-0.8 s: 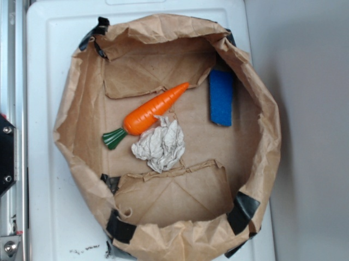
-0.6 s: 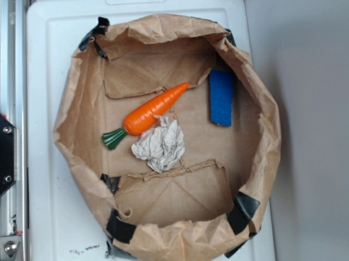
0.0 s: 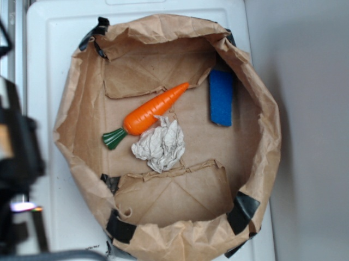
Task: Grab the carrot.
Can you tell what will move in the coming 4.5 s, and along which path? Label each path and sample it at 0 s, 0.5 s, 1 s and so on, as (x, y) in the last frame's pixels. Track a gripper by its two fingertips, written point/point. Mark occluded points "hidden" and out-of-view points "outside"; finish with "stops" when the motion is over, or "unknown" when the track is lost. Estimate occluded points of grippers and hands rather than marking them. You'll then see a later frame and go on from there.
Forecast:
orange toy carrot: (148, 113) hidden hidden hidden (148, 113) (148, 113) (147, 113) (146, 104) (152, 101) (154, 94)
crumpled white paper: (160, 145) (160, 145) (160, 145) (160, 145) (160, 145) (160, 145) (159, 145) (163, 149) (166, 151) (167, 150)
robot's right gripper: (18, 135)/(32, 229) (143, 100)/(153, 177) (152, 71)/(148, 145) (154, 73)/(152, 145) (159, 75)/(180, 129) (154, 73)/(171, 122) (140, 76)/(162, 122) (116, 80)/(141, 120) (132, 85)/(151, 116) (133, 77)/(147, 115)

